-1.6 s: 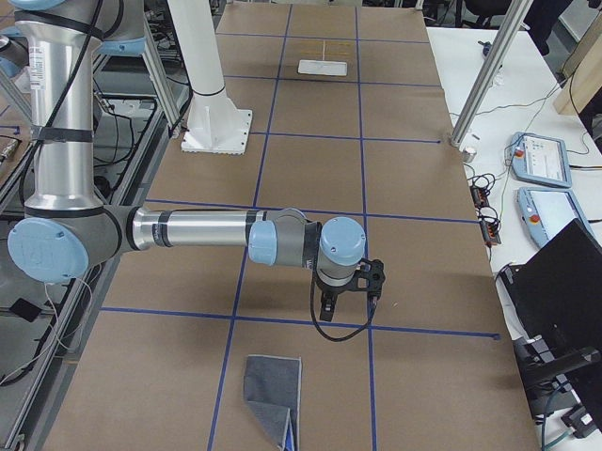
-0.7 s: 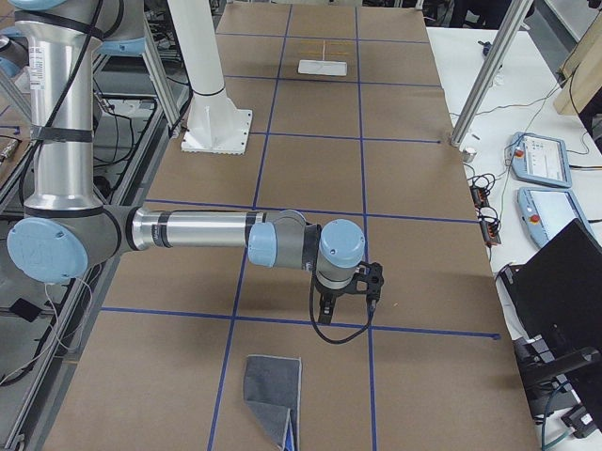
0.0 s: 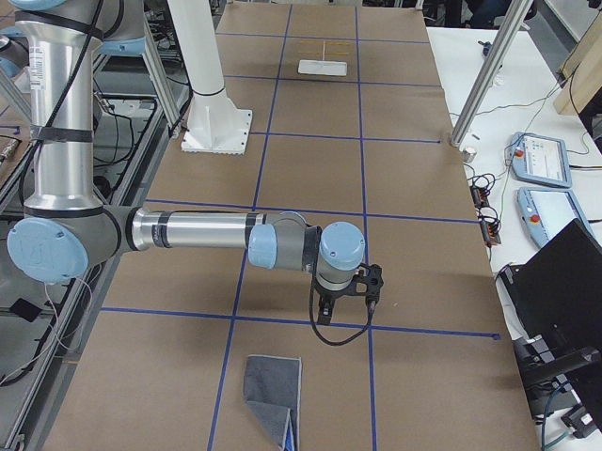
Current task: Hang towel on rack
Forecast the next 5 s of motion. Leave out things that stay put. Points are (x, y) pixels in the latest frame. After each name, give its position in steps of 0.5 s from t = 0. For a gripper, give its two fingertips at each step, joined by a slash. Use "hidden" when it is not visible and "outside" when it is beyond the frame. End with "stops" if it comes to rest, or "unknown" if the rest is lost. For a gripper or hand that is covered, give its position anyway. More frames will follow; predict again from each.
gray and blue towel: (275, 397) (275, 397) (275, 397) (275, 397) (275, 397) (275, 397) (275, 397) (275, 397) (275, 397) (298, 374) (327, 346)
robot's left gripper: outside/(332, 2) outside/(333, 2) outside/(334, 2) outside/(336, 1) outside/(337, 1) outside/(338, 0) outside stops
robot's right gripper: (329, 282)/(324, 315) (328, 284)/(323, 317) (335, 280)/(331, 313) (330, 288)/(325, 322) (308, 321)/(300, 355) (276, 362)/(266, 397) (260, 389)/(250, 426) (258, 391)/(248, 427) (255, 403)/(251, 416) (280, 393)/(280, 394) (322, 343)/(322, 344)

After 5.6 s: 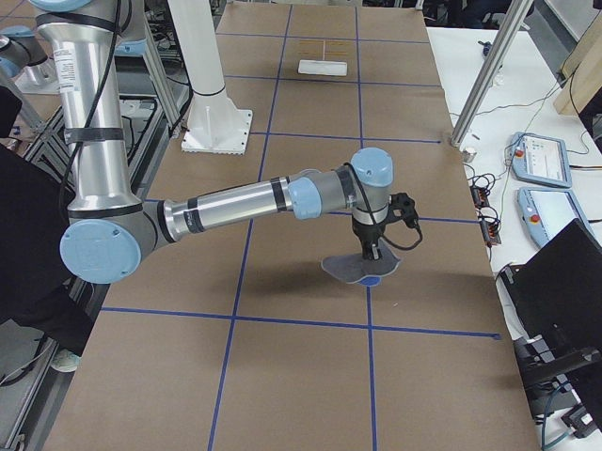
gray and blue towel: (361, 266) (357, 211) (352, 169) (347, 134) (340, 117) (329, 110) (326, 108) (325, 106) (325, 104) (331, 102) (336, 101)
robot's left gripper: outside/(351, 1) (362, 11)/(361, 18) (368, 29)/(373, 33) (362, 53)/(373, 56) (352, 71)/(365, 72) (342, 81)/(355, 80) (340, 85)/(353, 83) (334, 91)/(348, 90) (334, 95)/(341, 95) (339, 95)/(340, 95) (345, 87)/(345, 87)
robot's right gripper: (367, 254)/(367, 255) (361, 195)/(361, 195) (353, 147)/(354, 147) (352, 115)/(352, 116) (341, 102)/(341, 102) (332, 96)/(332, 96) (327, 93)/(327, 94) (327, 89)/(327, 89) (327, 89)/(327, 90) (325, 95)/(326, 96) (319, 100)/(321, 110)

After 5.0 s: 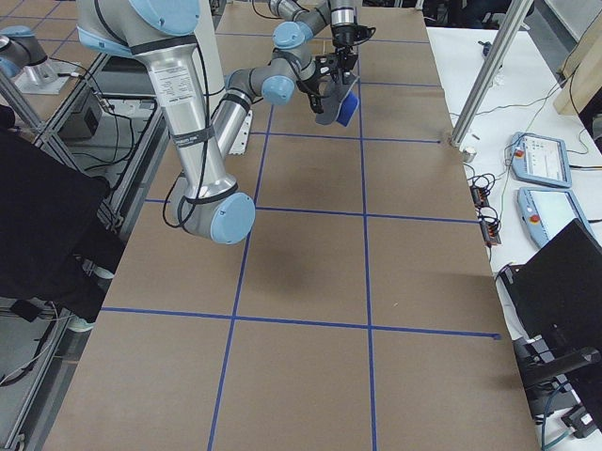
gray and blue towel: (337, 101) (336, 81) (335, 62) (334, 42) (333, 41) (335, 42) (336, 45) (336, 50) stops
robot's left gripper: (345, 86)/(345, 86) (347, 64)/(348, 64) (341, 51)/(342, 51) (340, 29)/(340, 29) (338, 25)/(338, 25) (339, 26)/(340, 27) (339, 28)/(342, 29) (335, 26)/(341, 29) (338, 16)/(341, 22) outside/(344, 6) outside/(341, 5)
robot's right gripper: (319, 100)/(321, 112) (323, 111)/(325, 132) (336, 129)/(338, 150) (349, 143)/(349, 166) (352, 148)/(352, 170) (353, 147)/(353, 170) (356, 148)/(354, 171) (361, 156)/(358, 180) (360, 191)/(359, 216) (352, 262)/(353, 292) (350, 287)/(350, 320)

